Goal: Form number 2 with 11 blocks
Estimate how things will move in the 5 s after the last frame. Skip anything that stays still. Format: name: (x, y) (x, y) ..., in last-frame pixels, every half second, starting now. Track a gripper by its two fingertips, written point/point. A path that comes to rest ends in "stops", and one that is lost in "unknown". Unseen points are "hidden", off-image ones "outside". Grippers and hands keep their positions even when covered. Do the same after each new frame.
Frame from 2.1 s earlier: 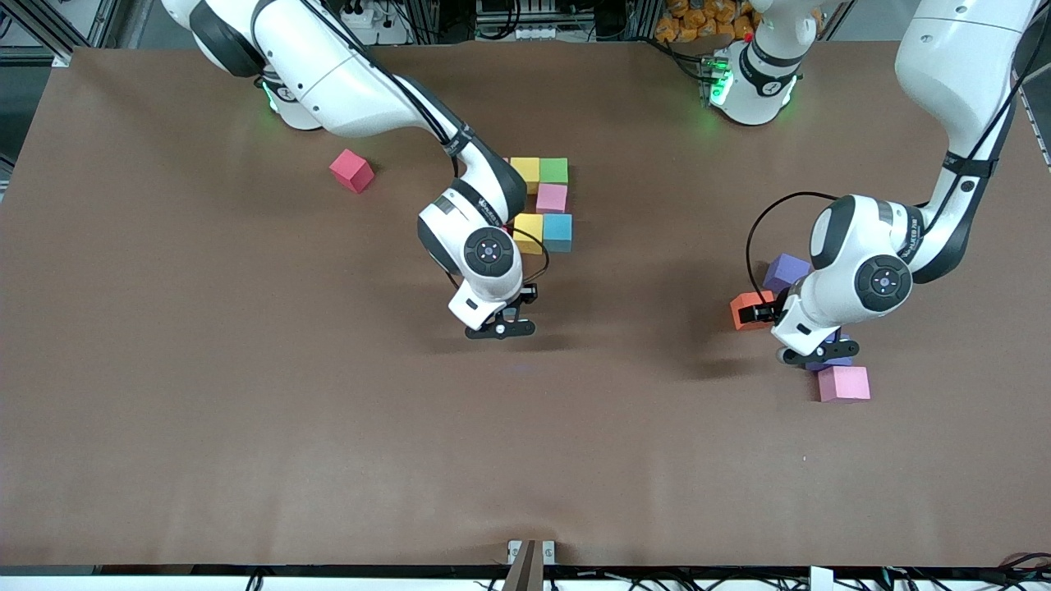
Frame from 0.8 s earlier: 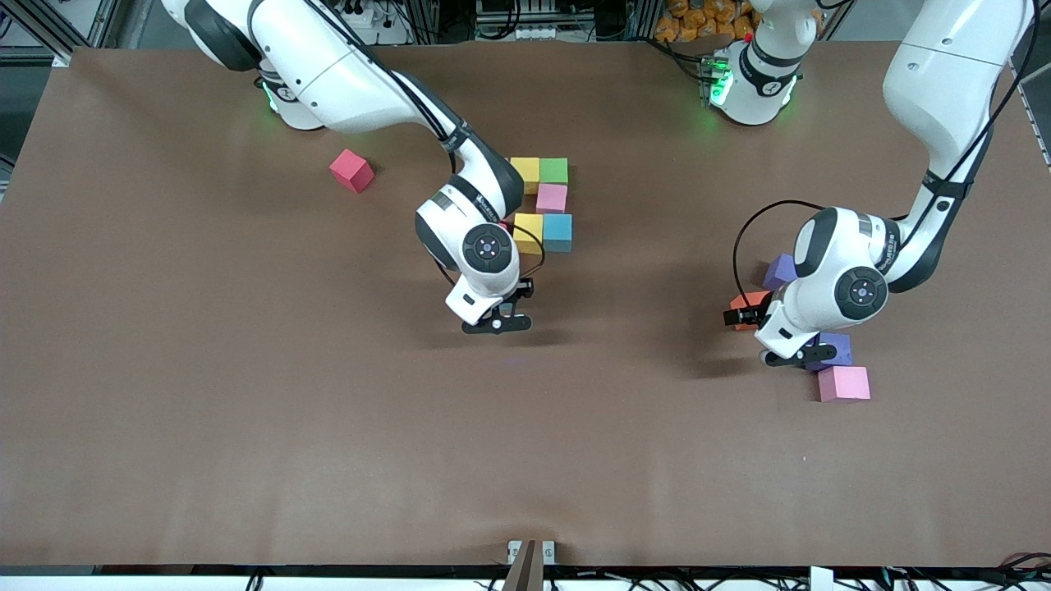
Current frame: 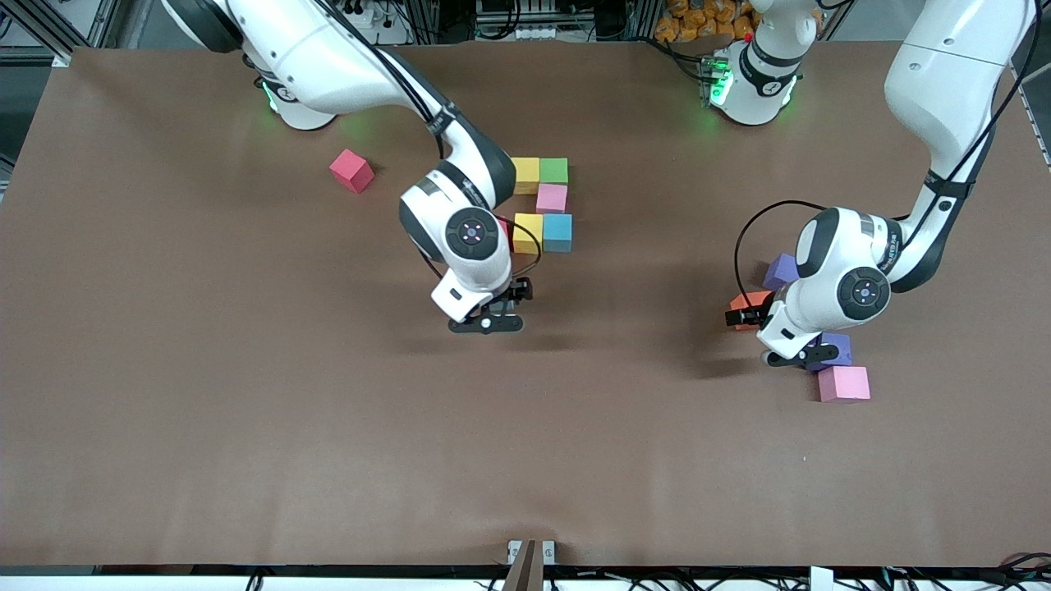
orange block: (754, 310) (754, 310) (754, 310) (754, 311) (751, 314) (744, 318) (721, 317) (693, 315) (666, 310) (631, 307) (590, 307)
robot's left gripper: (734, 321)/(776, 315) (736, 321)/(775, 315) (741, 321)/(768, 317) (742, 321)/(767, 318) (742, 325)/(767, 322) (736, 330)/(761, 325) (717, 331)/(740, 324) (688, 329)/(711, 320) (663, 327)/(684, 313) (629, 324)/(646, 306) (590, 324)/(602, 303)
robot's right gripper: (471, 301)/(515, 299) (410, 305)/(458, 309) (340, 282)/(386, 292) (322, 260)/(366, 275) (323, 244)/(362, 266) (316, 218)/(354, 241) (314, 192)/(351, 215) (299, 224)/(340, 243) (230, 267)/(279, 272) (170, 284)/(229, 279) (70, 246)/(143, 234)

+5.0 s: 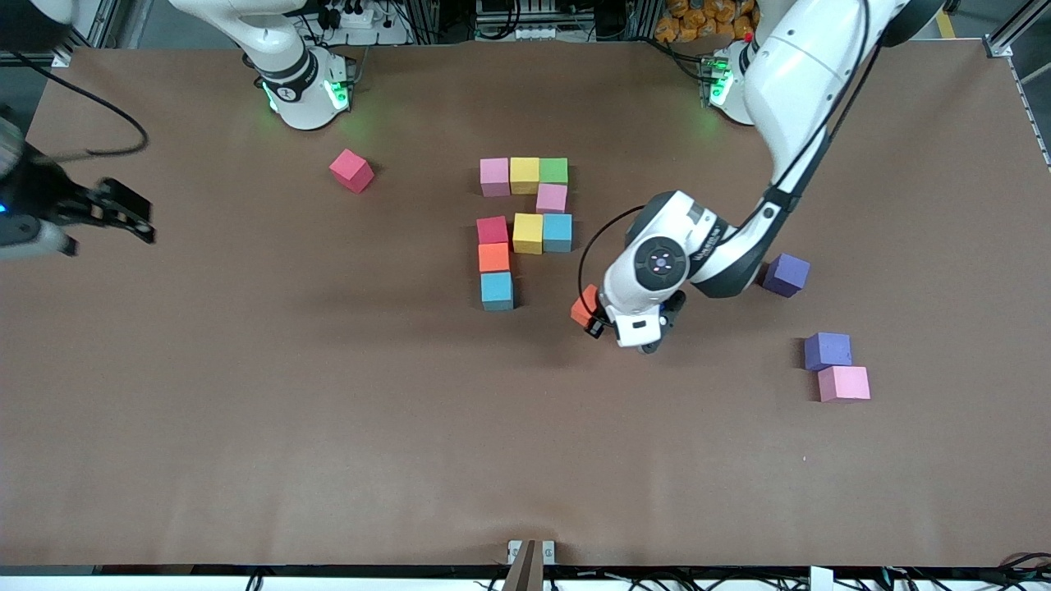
orange block: (593, 307) (566, 312) (548, 305) (542, 302) (535, 298) (532, 299) stops
robot's left gripper: (592, 324)/(606, 303) (570, 327)/(577, 303) (554, 317)/(556, 292) (549, 313)/(550, 288) (542, 309)/(542, 285) (540, 308)/(539, 284) (536, 314)/(535, 289) (538, 310)/(537, 286) stops
robot's right gripper: (79, 249)/(151, 237) (48, 243)/(122, 229) (42, 242)/(117, 231) (38, 243)/(114, 232) (48, 247)/(122, 237) (49, 248)/(122, 238) (46, 248)/(119, 239) (26, 248)/(99, 242) (27, 248)/(100, 242) (40, 250)/(111, 243) (63, 254)/(132, 244)

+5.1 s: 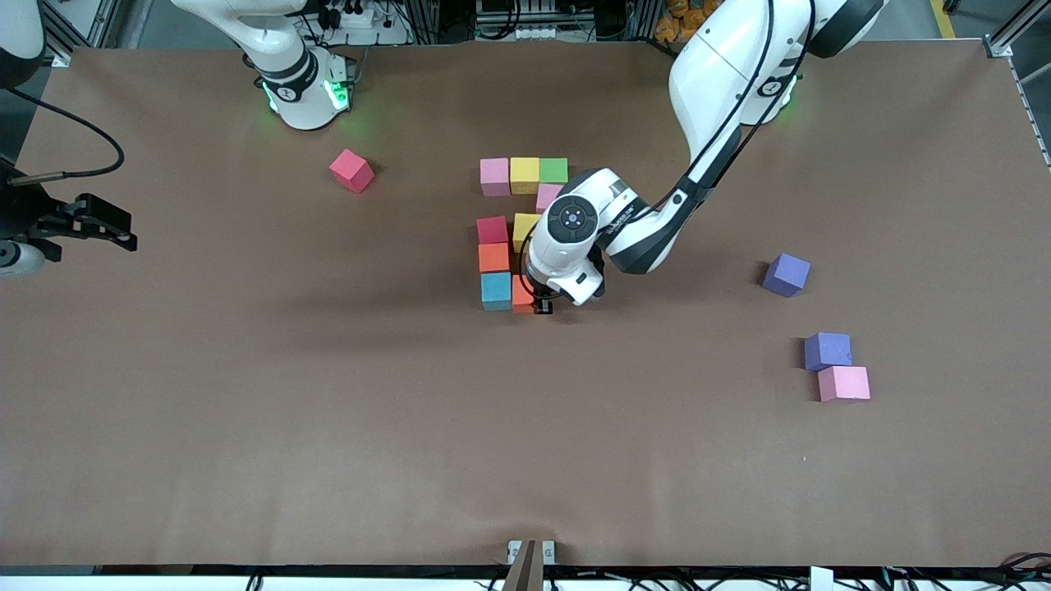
robot's left gripper: (535, 305)/(533, 281) (532, 304)/(530, 264) (532, 305)/(530, 265) (531, 306)/(529, 265) (538, 311)/(537, 269) (563, 327)/(566, 283) (607, 338)/(617, 294) (652, 346)/(674, 304) (687, 339)/(723, 309) (741, 316)/(788, 299) (752, 294)/(803, 291)
robot's right gripper: (64, 254)/(134, 245) (66, 255)/(135, 245) (66, 255)/(135, 245) (66, 255)/(135, 245) (66, 255)/(135, 245) (66, 255)/(135, 245) (67, 253)/(136, 243) (72, 253)/(140, 243) (74, 253)/(142, 243) (94, 253)/(158, 243) (70, 252)/(136, 244)

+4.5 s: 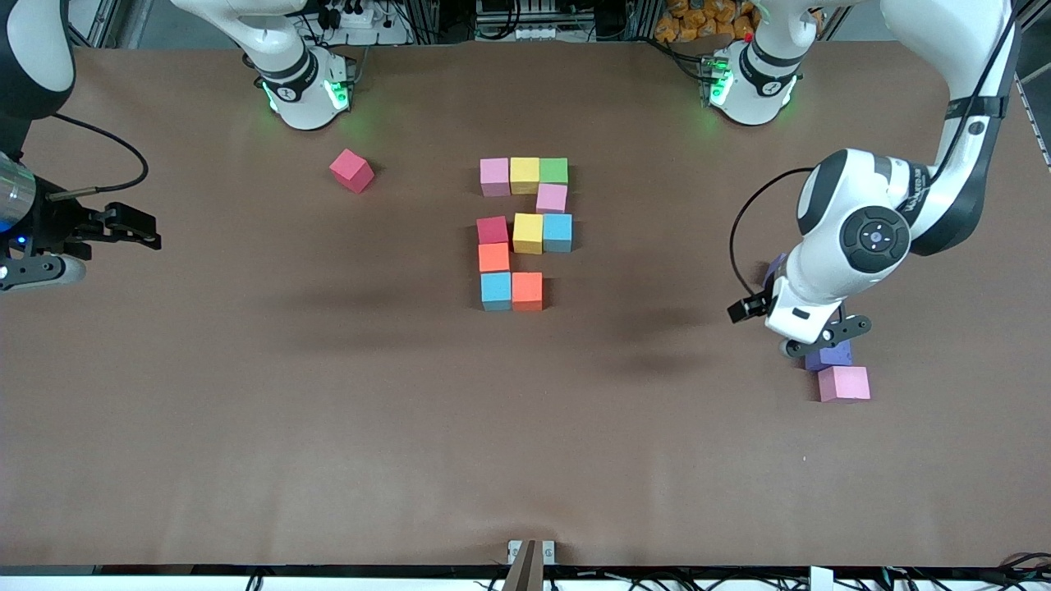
purple block: (787, 274) (787, 274) (787, 274) (787, 274) (787, 274) (787, 274) (787, 274) (787, 275) (788, 278) (793, 289) (783, 298)
robot's left gripper: (739, 318)/(786, 300) (751, 295)/(802, 291) (764, 277)/(813, 285) (772, 264)/(820, 274) (772, 260)/(817, 272) (778, 263)/(820, 279) (769, 266)/(810, 281) (766, 267)/(806, 282) (775, 272)/(800, 281) (780, 283)/(806, 289) (770, 291)/(797, 293)
robot's right gripper: (93, 253)/(157, 243) (72, 253)/(138, 245) (40, 231)/(111, 223) (7, 227)/(81, 222) (2, 226)/(77, 221) (8, 229)/(82, 224) stops

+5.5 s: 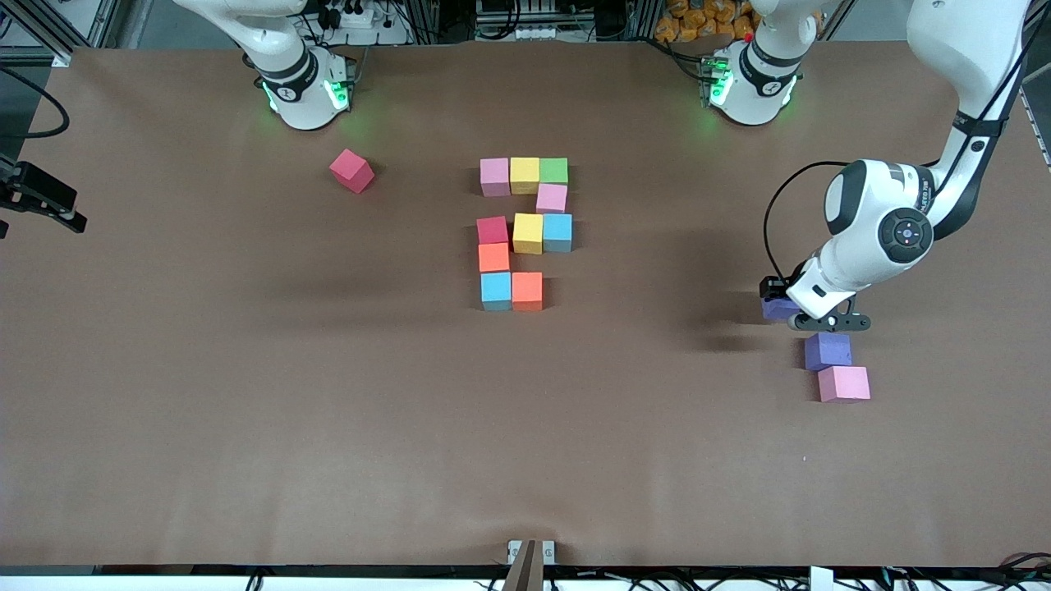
purple block: (782, 304) (771, 307) (749, 310) (717, 311) (686, 310) (654, 313) (623, 309) (599, 299) (584, 295) (575, 294) (567, 295)
robot's left gripper: (767, 299)/(795, 299) (756, 304)/(783, 301) (733, 310)/(759, 303) (699, 317)/(722, 304) (673, 322)/(689, 301) (644, 330)/(651, 305) (618, 326)/(617, 300) (596, 314)/(592, 289) (576, 307)/(572, 283) (568, 305)/(566, 281) (562, 310)/(559, 285)

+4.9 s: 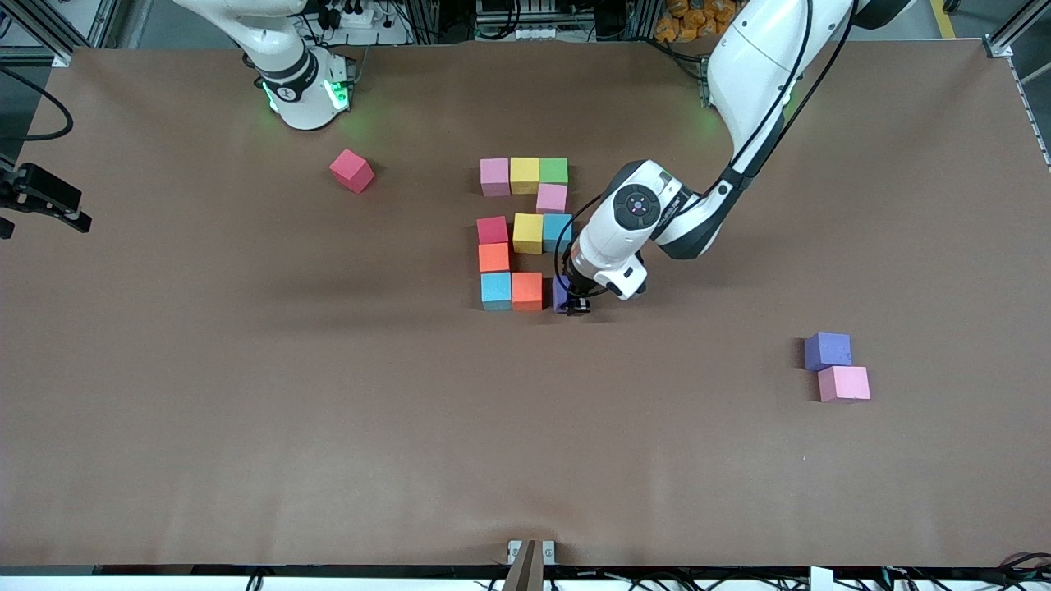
robot's left gripper: (564, 308)/(561, 284) (558, 311)/(555, 287) (555, 316)/(552, 283) (556, 323)/(551, 283) (560, 331)/(554, 291) (559, 333)/(553, 292) (568, 338)/(566, 296) (605, 353)/(613, 311) (678, 369)/(701, 332) (737, 363)/(772, 332) (797, 355)/(840, 330)

